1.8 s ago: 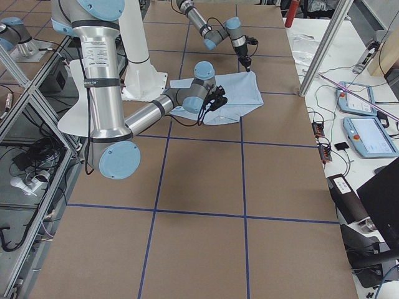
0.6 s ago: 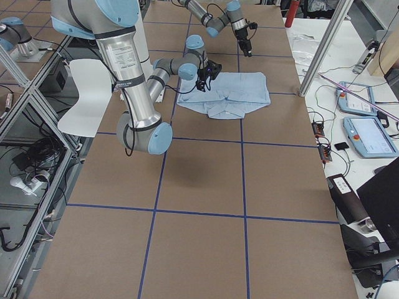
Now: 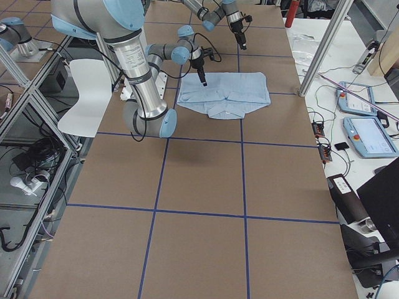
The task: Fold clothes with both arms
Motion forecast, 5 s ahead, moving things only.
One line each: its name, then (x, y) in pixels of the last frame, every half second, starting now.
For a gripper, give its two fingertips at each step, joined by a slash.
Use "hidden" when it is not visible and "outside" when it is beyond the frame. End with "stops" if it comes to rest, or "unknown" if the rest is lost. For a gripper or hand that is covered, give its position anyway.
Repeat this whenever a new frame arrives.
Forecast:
robot's left gripper: (242, 50)/(245, 50) (238, 46)/(240, 47) (237, 45)/(239, 46) (236, 45)/(238, 46) (236, 45)/(238, 46) (236, 46)/(239, 46) (236, 46)/(239, 46) (237, 45)/(239, 46) (236, 44)/(239, 44) (236, 42)/(238, 43) (234, 41)/(237, 41)
robot's right gripper: (204, 77)/(206, 86) (199, 83)/(205, 88) (193, 88)/(201, 93) (191, 91)/(199, 96) (190, 92)/(198, 97) (189, 93)/(197, 98) (189, 96)/(196, 101) (189, 100)/(197, 105) (184, 111)/(192, 116) (187, 102)/(195, 108) (195, 95)/(202, 100)

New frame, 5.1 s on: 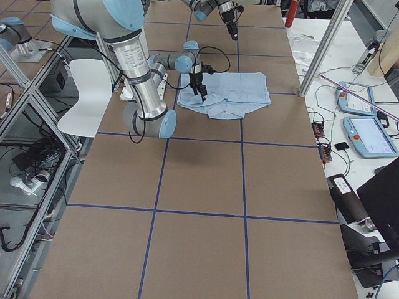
robot's right gripper: (196, 96)/(204, 101) (200, 99)/(207, 104) (206, 105)/(214, 110) (205, 112)/(213, 117) (204, 106)/(209, 114) (193, 96)/(188, 105) (188, 94)/(178, 100) (189, 99)/(180, 103) (190, 102)/(181, 106) (189, 102)/(181, 106) (187, 102)/(186, 102)

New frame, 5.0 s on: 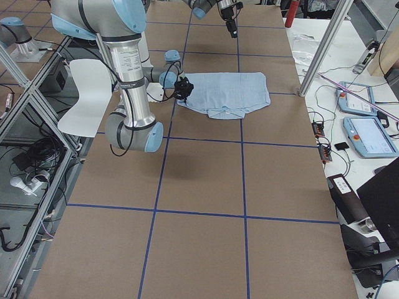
robot's left gripper: (234, 38)/(236, 39) (233, 37)/(236, 38) (233, 37)/(235, 37) (226, 43)/(229, 43) (204, 59)/(208, 60) (187, 69)/(191, 71) (184, 72)/(187, 75) (183, 74)/(186, 76) (184, 74)/(185, 76) (187, 69)/(187, 69) (206, 55)/(206, 55)
robot's right gripper: (187, 102)/(186, 103) (187, 100)/(187, 100) (186, 99)/(186, 99) (183, 100)/(183, 100) (183, 100)/(183, 100) (183, 100)/(183, 100) (183, 100)/(183, 100) (183, 100)/(183, 100) (183, 100)/(183, 100) (184, 96)/(184, 96) (198, 91)/(198, 91)

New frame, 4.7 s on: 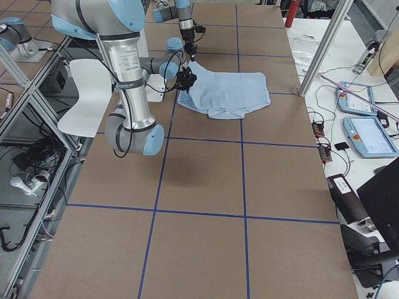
light blue shirt: (223, 92) (230, 93) (236, 94) (240, 93) (243, 93) (245, 93) stops
robot's left gripper: (193, 62)/(193, 62) (214, 52)/(214, 52) (230, 51)/(230, 51) (245, 55)/(245, 55) (256, 59)/(256, 59) (261, 63)/(261, 63) (265, 65)/(265, 65) (266, 64)/(269, 65) (265, 55)/(271, 56) (256, 47)/(261, 48) (247, 41)/(251, 42)
robot's right gripper: (189, 93)/(188, 93) (205, 89)/(205, 89) (226, 85)/(225, 85) (244, 87)/(244, 87) (259, 91)/(259, 91) (265, 95)/(265, 95) (269, 98)/(268, 99) (273, 98)/(269, 102) (279, 89)/(270, 97) (267, 86)/(258, 95) (259, 84)/(250, 93)

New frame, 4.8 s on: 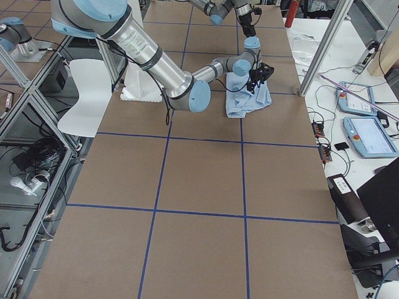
robot's right gripper: (262, 84)/(253, 94) (250, 83)/(241, 92) (240, 84)/(232, 93) (241, 83)/(234, 91) (243, 82)/(236, 90) (240, 85)/(236, 89) (239, 85)/(239, 85) (252, 87)/(252, 88) (264, 89)/(264, 90) (266, 95)/(266, 95) (269, 93)/(267, 98)

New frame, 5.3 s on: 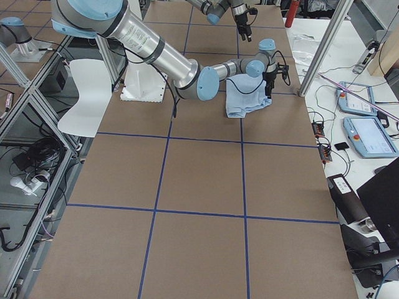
robot's left gripper: (244, 41)/(250, 43) (243, 39)/(247, 41) (241, 26)/(239, 31) (240, 8)/(236, 14) outside/(234, 6) outside/(231, 4) outside/(227, 3) outside/(227, 2) stops
robot's right gripper: (272, 90)/(269, 98) (266, 102)/(263, 112) (257, 123)/(255, 137) (236, 149)/(235, 166) (220, 162)/(221, 180) (220, 161)/(220, 180) (223, 161)/(223, 180) (224, 168)/(223, 187) (224, 176)/(222, 196) (218, 185)/(218, 206) (220, 184)/(221, 205)

